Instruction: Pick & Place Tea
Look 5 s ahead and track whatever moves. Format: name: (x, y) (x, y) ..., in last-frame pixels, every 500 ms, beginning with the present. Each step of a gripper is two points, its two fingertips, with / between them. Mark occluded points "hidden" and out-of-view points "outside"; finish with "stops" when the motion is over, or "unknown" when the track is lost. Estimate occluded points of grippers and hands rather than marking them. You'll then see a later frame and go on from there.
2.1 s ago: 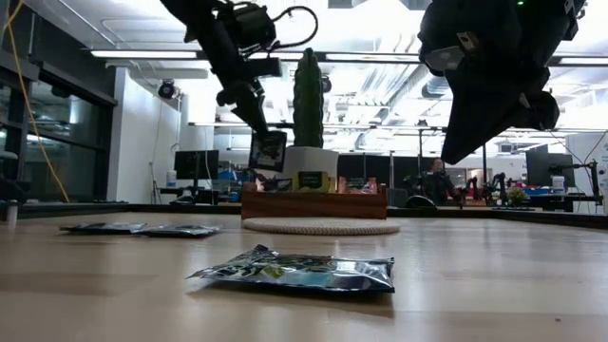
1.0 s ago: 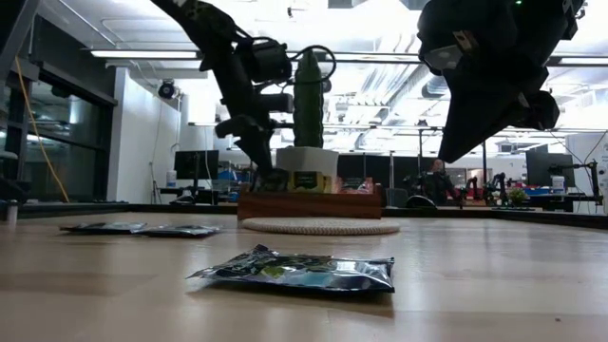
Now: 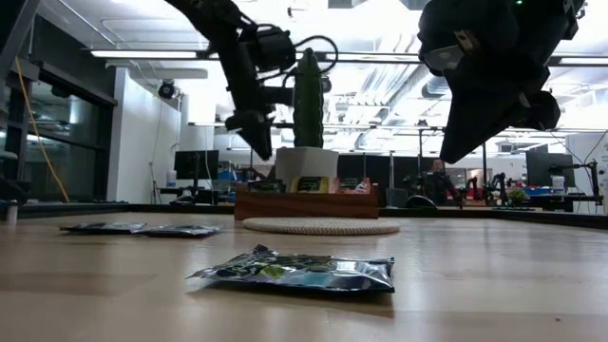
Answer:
shiny green tea packet: (300, 272) (300, 272) (300, 272) (300, 272) (300, 272) (300, 272) (303, 261) (304, 249) (299, 246) (295, 243) (292, 237)
robot's left gripper: (269, 145)/(267, 149) (250, 107)/(248, 109) (209, 96)/(207, 90) (203, 94)/(200, 81) (205, 136)/(197, 116) (202, 162)/(191, 146) (206, 154)/(198, 134) (206, 151)/(208, 122) (210, 193)/(229, 154) (237, 193)/(259, 150) (274, 173)/(296, 131)
robot's right gripper: (447, 162)/(447, 162) (451, 153)/(451, 153) (435, 122)/(435, 122) (416, 136)/(416, 136) (381, 126)/(381, 126) (362, 199)/(362, 199) (400, 277)/(400, 277) (399, 281)/(399, 281) (386, 273)/(386, 273) (382, 270)/(382, 270) (373, 267)/(373, 267)

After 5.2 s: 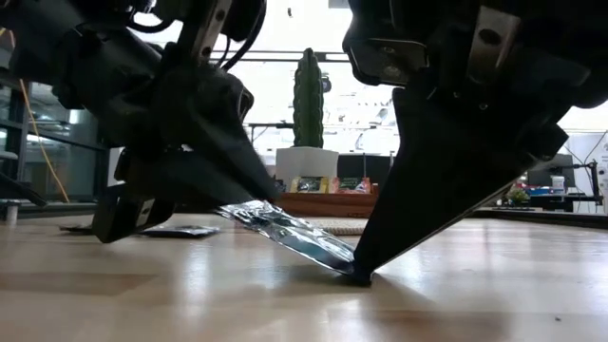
shiny green tea packet: (291, 236) (292, 238) (288, 213) (270, 144) (262, 120) (261, 136) (259, 152) (264, 165) (265, 176) (264, 187) (264, 198)
robot's left gripper: (273, 173)/(287, 146) (273, 179)/(273, 179) (276, 166)/(276, 166) (261, 84)/(261, 84) (257, 82)/(257, 82) (260, 111)/(260, 111) (262, 124)/(262, 124) (266, 135)/(266, 135) (259, 153)/(259, 153) (261, 146)/(259, 147) (265, 75)/(264, 74)
robot's right gripper: (371, 266)/(371, 266) (372, 264)/(372, 264) (415, 75)/(415, 75) (510, 51)/(510, 51) (515, 60)/(515, 60) (510, 61)/(510, 61) (508, 58)/(508, 58) (506, 56)/(506, 56) (504, 50)/(504, 50) (505, 51)/(505, 51) (424, 82)/(424, 82)

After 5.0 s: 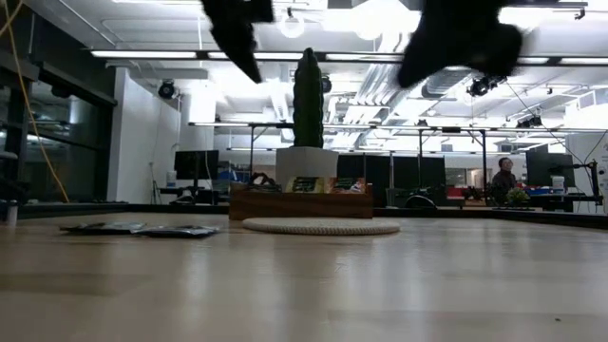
dark foil tea packet: (177, 231) (177, 231) (177, 231) (174, 230) (167, 228) (162, 226) (162, 227) (155, 228) (143, 230) stops
robot's left gripper: (262, 72)/(261, 71) (200, 92)/(200, 84) (178, 119)/(180, 113) (177, 149)/(175, 146) (171, 153)/(168, 151) (150, 194)/(148, 191) (152, 198)/(156, 192) (158, 201)/(164, 192) (151, 211)/(156, 203) (145, 215)/(149, 209) (146, 213)/(151, 205)
robot's right gripper: (410, 86)/(410, 86) (287, 96)/(287, 96) (227, 146)/(227, 146) (190, 175)/(190, 175) (191, 232)/(191, 232) (195, 251)/(195, 251) (195, 252)/(195, 252) (194, 252)/(194, 252) (194, 252)/(194, 252) (198, 257)/(198, 257) (187, 247)/(187, 247)

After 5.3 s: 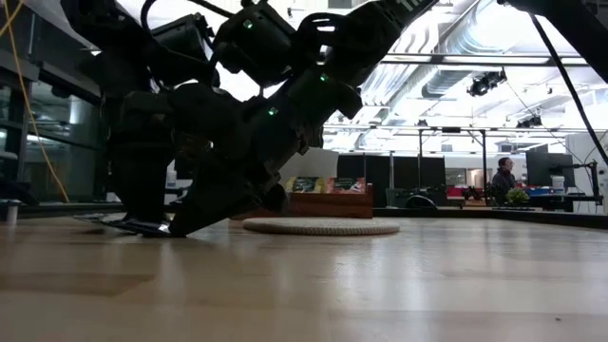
dark foil tea packet: (140, 227) (144, 228) (144, 226) (170, 193) (214, 148) (249, 140) (260, 158) (261, 173) (259, 176) (261, 188) (263, 199)
robot's left gripper: (151, 211)/(157, 202) (160, 208)/(161, 207) (155, 209)/(156, 209) (182, 180)/(182, 180) (220, 114)/(220, 114) (251, 111)/(251, 111) (260, 136)/(260, 136) (261, 150)/(261, 150) (259, 152)/(259, 152) (262, 139)/(262, 140) (205, 121)/(203, 119)
robot's right gripper: (187, 241)/(187, 241) (184, 238)/(184, 238) (213, 221)/(213, 221) (293, 159)/(293, 159) (356, 158)/(356, 158) (409, 118)/(409, 118) (414, 110)/(414, 110) (413, 110)/(413, 110) (413, 109)/(413, 109) (407, 103)/(407, 103) (320, 75)/(320, 75)

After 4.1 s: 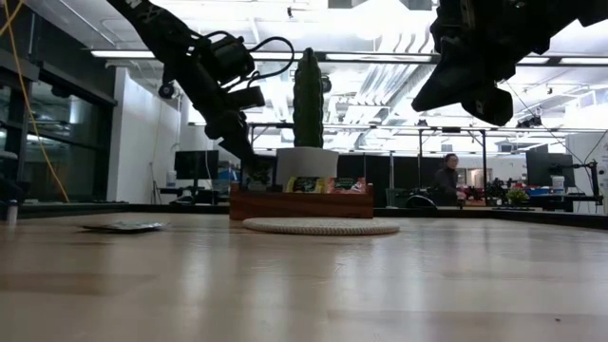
dark foil tea packet: (258, 177) (261, 190) (263, 199) stops
robot's left gripper: (258, 152)/(258, 152) (254, 132)/(253, 132) (191, 124)/(189, 121) (137, 152)/(133, 147) (98, 160)/(97, 154) (49, 178)/(44, 172) (8, 175)/(0, 165) (13, 173)/(6, 163) (28, 166)/(25, 155) (56, 196)/(66, 182) (72, 217)/(89, 205)
robot's right gripper: (413, 109)/(413, 109) (397, 91)/(397, 92) (289, 79)/(289, 79) (175, 123)/(175, 123) (176, 169)/(176, 169) (148, 172)/(148, 172) (141, 197)/(141, 197) (159, 222)/(159, 222) (173, 243)/(173, 243) stops

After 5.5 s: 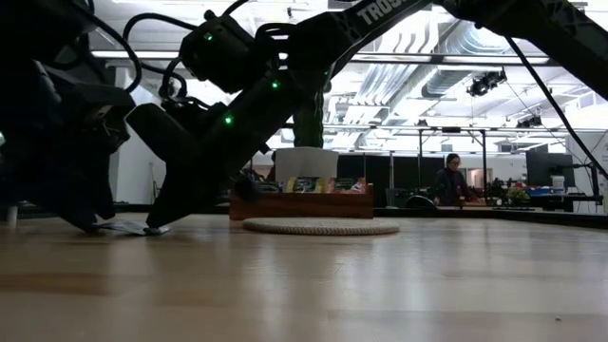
dark foil tea packet: (128, 227) (125, 227) (122, 226) (124, 221) (134, 195) (137, 165) (131, 159) (125, 152) (131, 148) (134, 143) (136, 141)
robot's left gripper: (93, 214)/(109, 201) (106, 224)/(123, 210) (115, 219)/(115, 219) (111, 212)/(111, 212) (132, 176)/(132, 176) (146, 132)/(146, 132) (126, 134)/(126, 134) (121, 119)/(121, 119) (133, 116)/(133, 116) (140, 106)/(140, 106) (140, 109)/(140, 109)
robot's right gripper: (166, 244)/(166, 244) (157, 240)/(157, 240) (155, 240)/(155, 240) (166, 173)/(166, 173) (156, 144)/(164, 153) (154, 133)/(173, 160) (165, 126)/(183, 153) (165, 104)/(170, 133) (154, 94)/(159, 124) (150, 103)/(156, 134) (153, 116)/(155, 125)

